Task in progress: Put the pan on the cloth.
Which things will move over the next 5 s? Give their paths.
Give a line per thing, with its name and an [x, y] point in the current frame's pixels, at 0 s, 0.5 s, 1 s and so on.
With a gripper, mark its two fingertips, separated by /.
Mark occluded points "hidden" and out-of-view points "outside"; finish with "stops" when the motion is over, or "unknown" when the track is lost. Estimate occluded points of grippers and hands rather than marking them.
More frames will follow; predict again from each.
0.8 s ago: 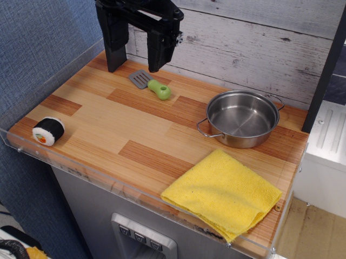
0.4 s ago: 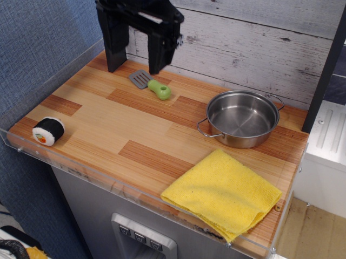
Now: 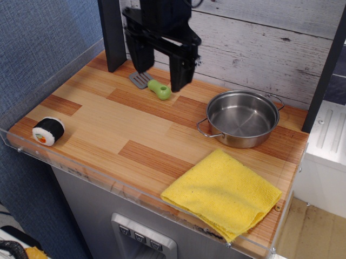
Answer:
silver metal pan: [242, 119] [242, 119] [242, 119] [242, 119] [242, 119] [242, 119] [244, 125] [245, 126] [247, 127] [215, 155] [208, 170]
black robot gripper: [141, 73]/[177, 92] [187, 88]/[220, 107] [191, 78]/[225, 95] [190, 80]/[224, 95] [193, 96]/[226, 111] [196, 111]/[220, 124] [205, 120]/[212, 124] [201, 119]/[210, 125] [197, 118]/[207, 126] [168, 140]/[177, 148] [164, 155]/[172, 161]

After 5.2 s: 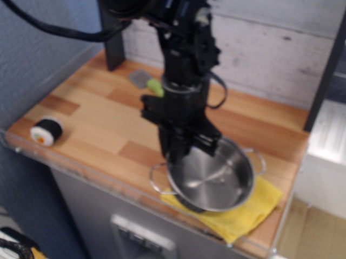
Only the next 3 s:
silver metal pan: [210, 174] [240, 176] [232, 181] [213, 177] [210, 176] [214, 177] [214, 176]
yellow cloth: [222, 193] [222, 193] [214, 192] [197, 187] [195, 186] [199, 187] [200, 186]
black robot gripper: [166, 159]/[174, 163] [196, 160]/[204, 164] [189, 164]/[197, 169] [173, 158]/[180, 164] [170, 160]/[178, 166] [175, 164]/[183, 170] [175, 165]/[184, 171]

